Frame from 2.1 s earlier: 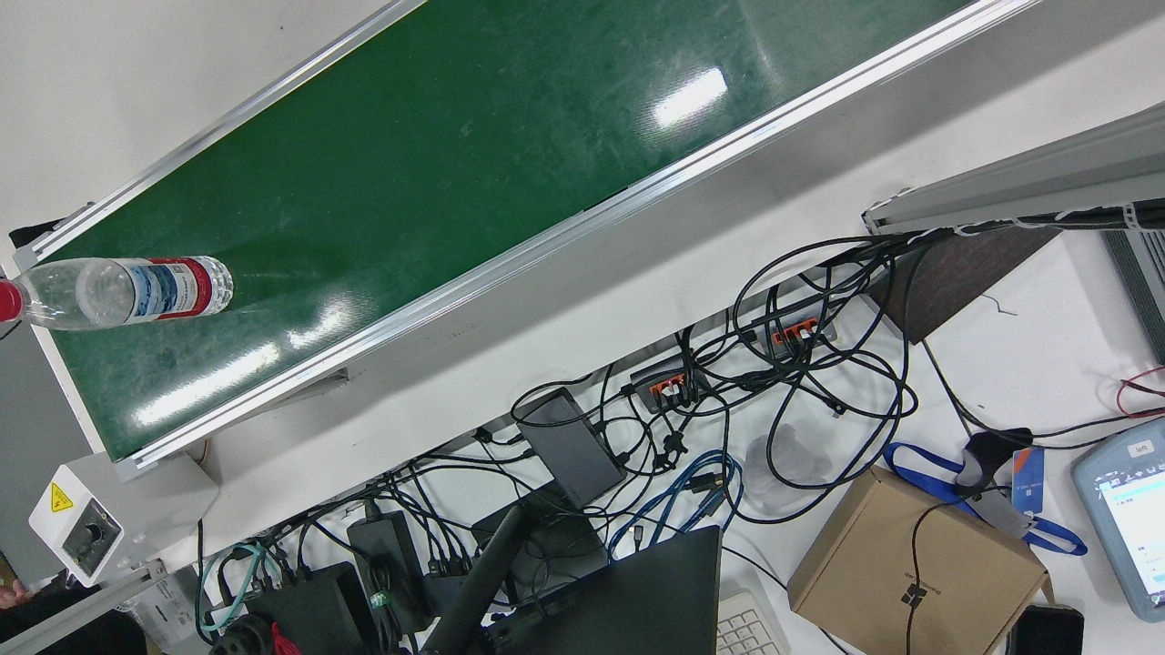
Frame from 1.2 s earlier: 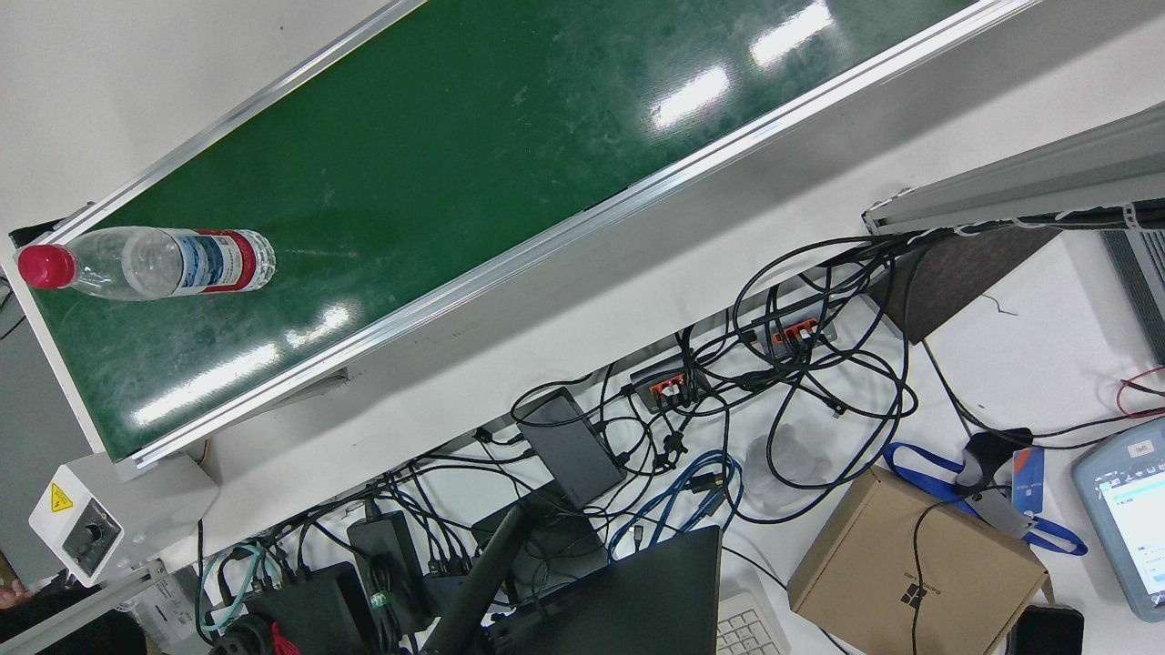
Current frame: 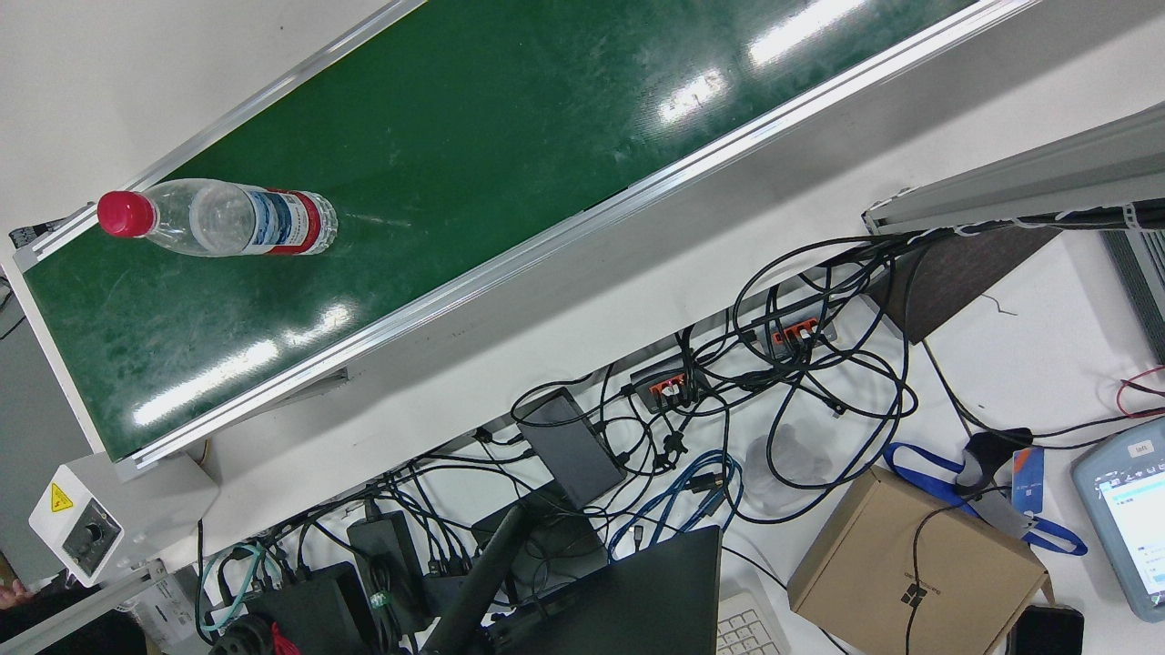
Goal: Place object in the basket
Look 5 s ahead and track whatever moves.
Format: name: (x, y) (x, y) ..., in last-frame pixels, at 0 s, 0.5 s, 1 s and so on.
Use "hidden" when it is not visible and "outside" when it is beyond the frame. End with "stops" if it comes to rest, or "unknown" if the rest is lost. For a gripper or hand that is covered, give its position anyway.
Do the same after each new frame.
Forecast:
clear plastic water bottle with red cap: (224, 218) (252, 201) (283, 182) (315, 163) (348, 143) (381, 122) (414, 101) (449, 79) (490, 56) (529, 36) (568, 20)

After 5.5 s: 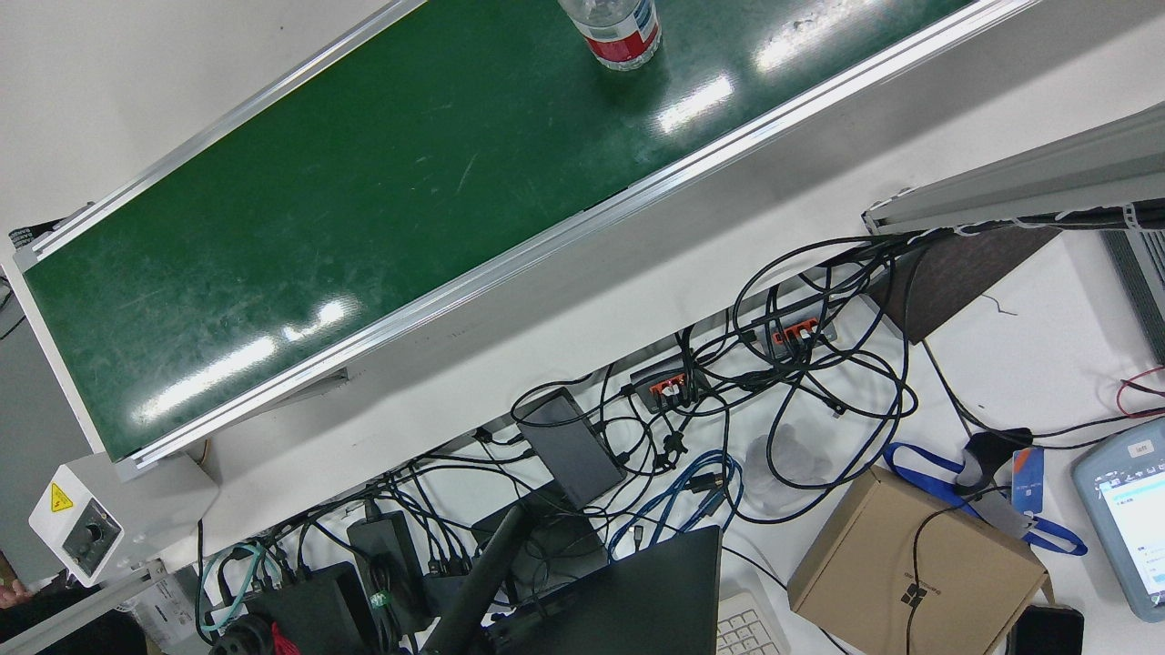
clear plastic water bottle with red cap: (604, 5) (647, 4) (687, 3) (725, 2) hidden hidden hidden hidden hidden hidden hidden

